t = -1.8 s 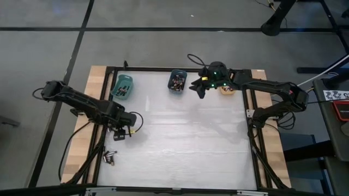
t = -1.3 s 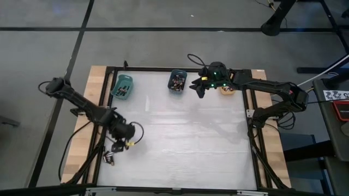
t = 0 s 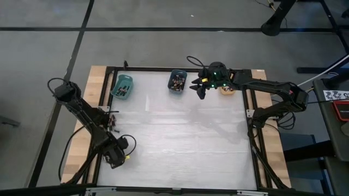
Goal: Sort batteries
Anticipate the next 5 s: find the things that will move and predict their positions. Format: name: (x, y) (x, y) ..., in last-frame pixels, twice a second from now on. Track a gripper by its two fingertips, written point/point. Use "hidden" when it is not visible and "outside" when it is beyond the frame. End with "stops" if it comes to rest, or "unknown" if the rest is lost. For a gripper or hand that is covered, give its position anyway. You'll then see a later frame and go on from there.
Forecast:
robot's left gripper: (114, 151)/(116, 159) (114, 150)/(117, 157) (123, 150)/(123, 151) (143, 122)/(144, 122) (148, 115)/(148, 116) (148, 116)/(148, 116) (166, 90)/(166, 90) (205, 73)/(205, 73) (218, 75)/(218, 75) (220, 74)/(220, 74) (220, 77)/(220, 77)
robot's right gripper: (190, 87)/(192, 83) (190, 87)/(192, 83) (187, 84)/(190, 79) (187, 84)/(189, 79) (188, 85)/(190, 81) (188, 85)/(190, 81) (196, 80)/(199, 77) (220, 77)/(225, 75) (225, 81)/(230, 80) (218, 83)/(221, 81) (217, 82)/(219, 80)

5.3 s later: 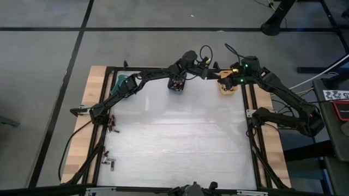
yellow bin: (227, 82) (227, 82) (227, 82) (227, 82) (227, 82) (225, 83) (218, 87) (218, 87) (216, 86) (211, 86) (205, 87)
robot's left gripper: (220, 78)/(220, 78) (209, 70)/(210, 70) (199, 62)/(200, 64) (171, 64)/(172, 67) (158, 77)/(159, 78) (156, 83)/(156, 83) (155, 83)/(155, 83) (153, 86)/(153, 86) (153, 83)/(153, 83) (155, 80)/(155, 80) (155, 79)/(155, 79)
robot's right gripper: (218, 81)/(218, 81) (225, 81)/(225, 81) (226, 87)/(227, 87) (224, 83)/(228, 83) (225, 84)/(226, 84) (218, 89)/(218, 89) (209, 90)/(209, 90) (226, 76)/(226, 76) (234, 81)/(234, 81) (221, 81)/(221, 81) (213, 83)/(213, 83)

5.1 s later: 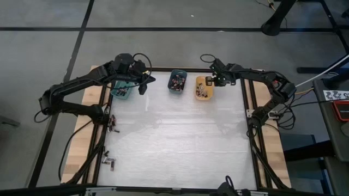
yellow bin: (204, 88) (200, 88) (197, 86) stops
robot's left gripper: (155, 79)/(155, 79) (154, 76)/(154, 76) (168, 83)/(168, 83) (173, 82)/(173, 82) (177, 88)/(177, 88) (177, 91)/(177, 91) (179, 94)/(179, 94) (180, 95)/(181, 95) (180, 90)/(180, 91) (145, 78)/(145, 78) (130, 85)/(130, 85)
robot's right gripper: (215, 84)/(215, 84) (210, 91)/(210, 91) (206, 86)/(206, 86) (202, 87)/(202, 87) (205, 83)/(205, 83) (203, 79)/(203, 79) (203, 76)/(203, 76) stops

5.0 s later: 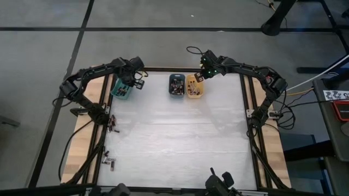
teal bin: (122, 87) (122, 87) (122, 87) (122, 87) (122, 87) (123, 87) (128, 87) (140, 88) (149, 89) (155, 89) (157, 87)
robot's left gripper: (130, 85)/(130, 85) (131, 84)/(131, 84) (130, 80)/(131, 80) (127, 79)/(133, 82) (128, 85)/(134, 87) (127, 91)/(133, 93) (134, 92)/(134, 92) (149, 89)/(149, 89) (159, 92)/(159, 92) (161, 92)/(161, 92) (165, 88)/(165, 88)
robot's right gripper: (203, 76)/(203, 76) (203, 76)/(203, 76) (203, 75)/(203, 75) (202, 75)/(202, 75) (202, 75)/(202, 75) (202, 74)/(202, 74) (202, 74)/(202, 74) (200, 76)/(200, 76) (174, 67)/(174, 67) (179, 66)/(179, 66) (181, 65)/(181, 65)

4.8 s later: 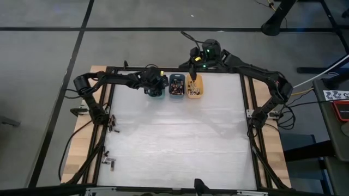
robot's left gripper: (164, 88)/(164, 88) (164, 87)/(164, 87) (164, 87)/(164, 87) (167, 87)/(167, 86) (165, 88)/(169, 87) (165, 83)/(169, 83) (150, 80)/(155, 80) (140, 80)/(144, 81) (143, 84)/(147, 85) (147, 86)/(152, 87) (145, 82)/(150, 83)
robot's right gripper: (179, 67)/(179, 67) (183, 62)/(183, 62) (195, 61)/(195, 61) (196, 61)/(196, 61) (196, 63)/(196, 63) (196, 64)/(196, 64) (196, 64)/(196, 64) (197, 62)/(197, 62) stops

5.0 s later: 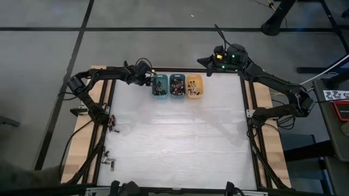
robot's left gripper: (145, 82)/(150, 83) (148, 83)/(152, 84) (148, 87)/(152, 88) (142, 88)/(147, 89) (128, 110)/(133, 112) (119, 147)/(123, 152) (107, 166)/(110, 171) (104, 173)/(103, 180) (111, 181)/(110, 186) outside outside
robot's right gripper: (198, 60)/(198, 60) (198, 61)/(198, 61) (198, 62)/(198, 62) (198, 62)/(198, 62) (198, 67)/(198, 67) (197, 70)/(197, 70) (191, 79)/(191, 79) (187, 86)/(187, 86) (182, 95)/(182, 95) (175, 101)/(175, 101) (175, 101)/(175, 101)

